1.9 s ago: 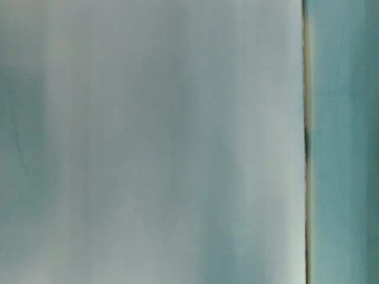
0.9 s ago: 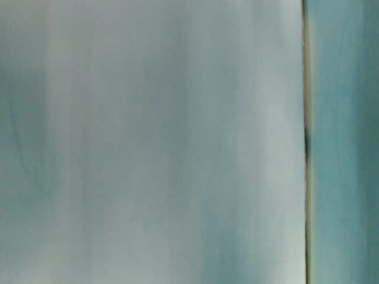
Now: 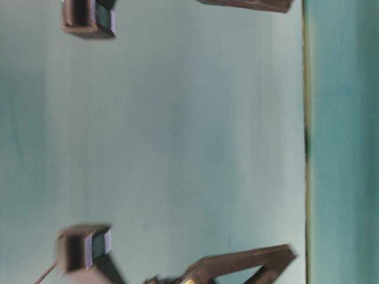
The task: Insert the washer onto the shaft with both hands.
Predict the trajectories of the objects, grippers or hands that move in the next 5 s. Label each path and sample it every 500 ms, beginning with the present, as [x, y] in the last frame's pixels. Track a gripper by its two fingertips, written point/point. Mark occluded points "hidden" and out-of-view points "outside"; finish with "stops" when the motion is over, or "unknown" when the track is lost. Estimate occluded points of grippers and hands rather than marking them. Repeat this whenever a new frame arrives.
left gripper: [294, 253]/[290, 247] [345, 246]/[341, 240] [364, 243]/[360, 237] [376, 245]/[366, 236] [378, 256]/[371, 241] [378, 260]/[377, 241] [378, 257]/[378, 238] [378, 255]/[378, 235] [378, 253]/[378, 234] stops
right gripper: [290, 4]/[287, 7] [336, 9]/[332, 14] [361, 13]/[357, 17] [376, 21]/[358, 33] [378, 24]/[354, 46] [378, 21]/[360, 44] [378, 17]/[369, 38] [378, 13]/[377, 32] [378, 11]/[378, 29] stops

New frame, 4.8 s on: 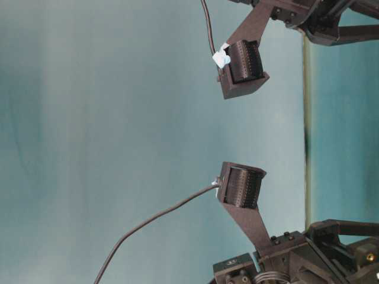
threaded steel shaft: hidden hidden hidden hidden hidden hidden hidden [373, 61] [368, 66] [357, 67] [345, 74]
silver ring washer: hidden hidden hidden hidden hidden hidden hidden [357, 191] [332, 174] [302, 162] [296, 155]
left gripper: [378, 253]/[378, 234] [378, 248]/[378, 237] [378, 243]/[378, 238] [378, 243]/[378, 238] [378, 243]/[378, 238] [378, 240]/[378, 234] [372, 218]/[368, 215] [364, 191]/[354, 191] [338, 171]/[329, 173] [305, 158]/[300, 161] [301, 150]/[295, 154]
right gripper: [378, 11]/[378, 29] [378, 16]/[378, 27] [378, 21]/[378, 25] [378, 21]/[378, 25] [378, 21]/[378, 25] [378, 24]/[378, 28] [378, 34]/[378, 36] [378, 45]/[378, 46] [378, 51]/[378, 51] [376, 54]/[369, 54] [366, 63]/[359, 63]

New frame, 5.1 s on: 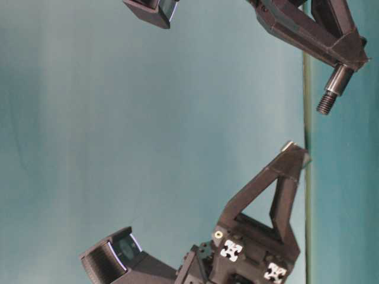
threaded steel shaft: [342, 76] [340, 82] [336, 89] [333, 93] [332, 95] [335, 97] [338, 100] [342, 103] [344, 102] [342, 104] [340, 108]
silver ring washer: [296, 154] [306, 138] [310, 138] [314, 131] [319, 121] [327, 116] [335, 111] [343, 107] [346, 106] [345, 107] [341, 109]
left gripper: [301, 149]/[295, 153] [311, 132]/[304, 137] [314, 130]/[308, 136] [318, 123]/[311, 129] [323, 113]/[317, 120] [331, 107]/[324, 114] [339, 103]/[332, 110] [347, 99]/[340, 105] [349, 98]/[342, 104] [348, 99]/[336, 102] [333, 97]/[312, 106]
right gripper: [363, 65]/[356, 65] [361, 71]/[354, 71] [357, 79]/[350, 79] [356, 83]/[348, 83] [355, 84]/[348, 84] [357, 87]/[350, 87] [362, 91]/[354, 91] [366, 95]/[358, 95] [368, 95]/[361, 94] [367, 96]/[359, 96] [362, 100]/[355, 99]

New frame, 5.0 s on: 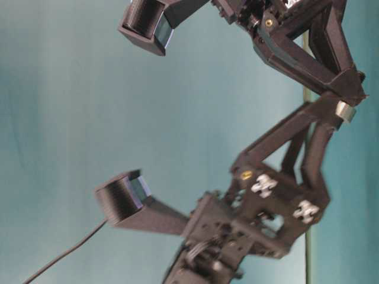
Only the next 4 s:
threaded steel shaft: [340, 108] [341, 108] [342, 109] [342, 109] [349, 104] [351, 103] stops
silver ring washer: [340, 109] [341, 109] [342, 109] [342, 109] [349, 104] [351, 103] stops
left gripper: [333, 97]/[312, 106] [333, 113]/[310, 119] [332, 139]/[310, 140] [314, 185]/[295, 179] [317, 207]/[297, 197] [318, 218]/[298, 206] stops
right gripper: [362, 100]/[355, 99] [363, 100]/[356, 99] [364, 99]/[356, 99] [364, 99]/[357, 99] [371, 94]/[364, 93] stops

